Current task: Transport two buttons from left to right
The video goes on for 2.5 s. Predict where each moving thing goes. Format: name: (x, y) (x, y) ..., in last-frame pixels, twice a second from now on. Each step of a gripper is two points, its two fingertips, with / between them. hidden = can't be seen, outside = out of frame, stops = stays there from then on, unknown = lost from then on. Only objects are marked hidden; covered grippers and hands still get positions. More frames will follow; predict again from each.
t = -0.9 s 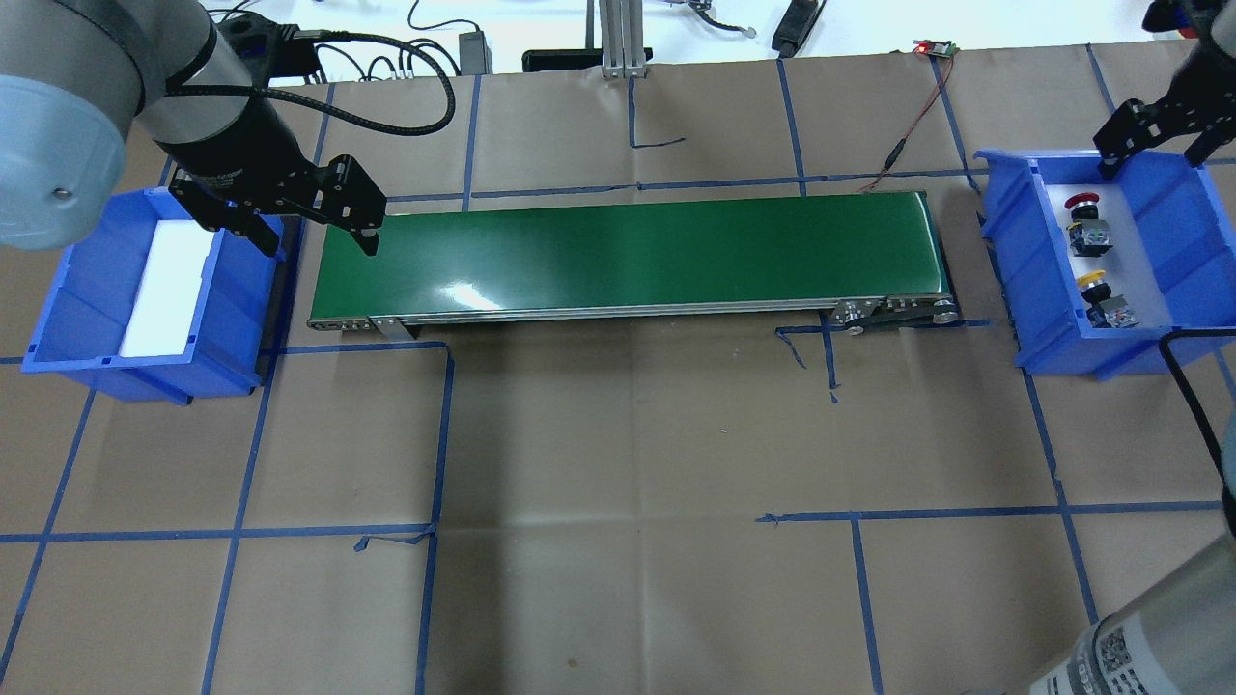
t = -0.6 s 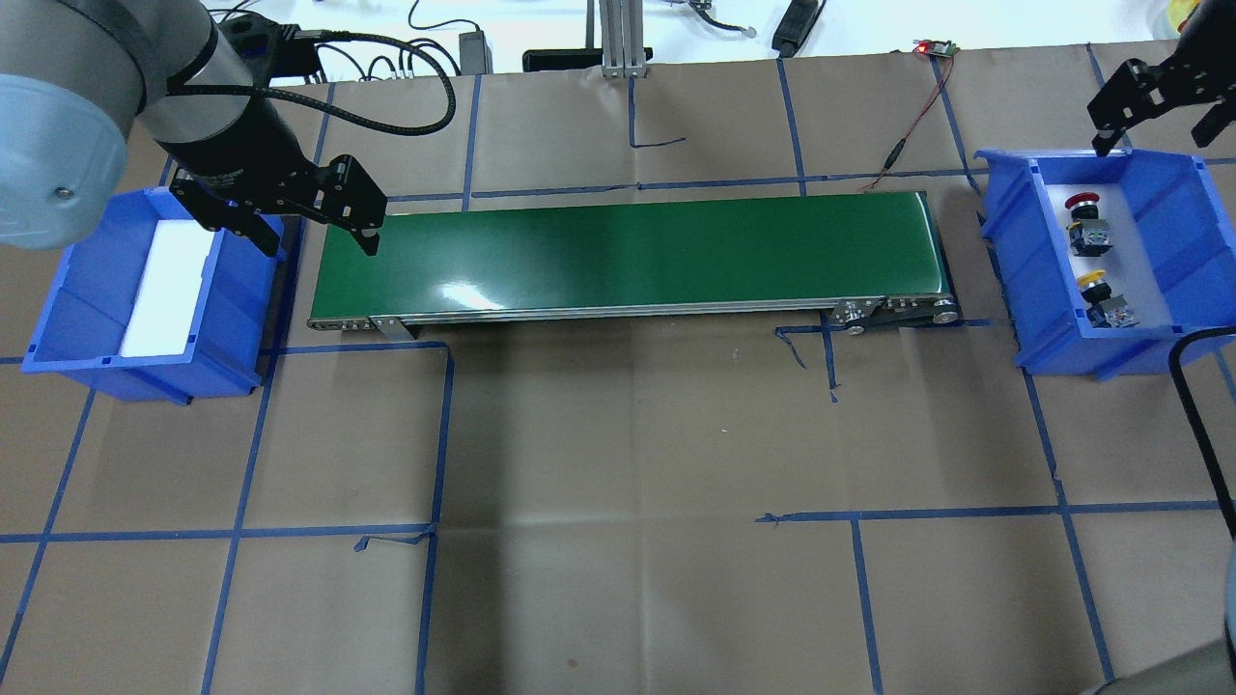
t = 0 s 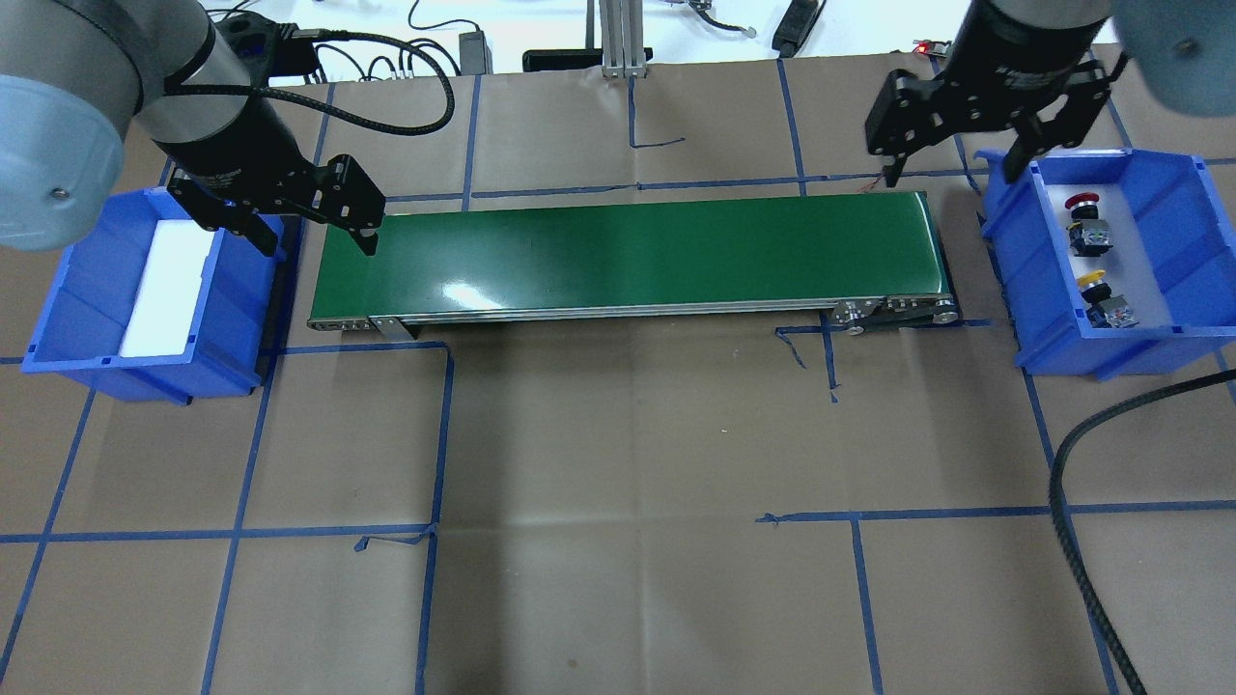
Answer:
robot's right gripper: (892, 182)/(1000, 179) (822, 253)/(929, 246) (813, 261)/(919, 257) stops

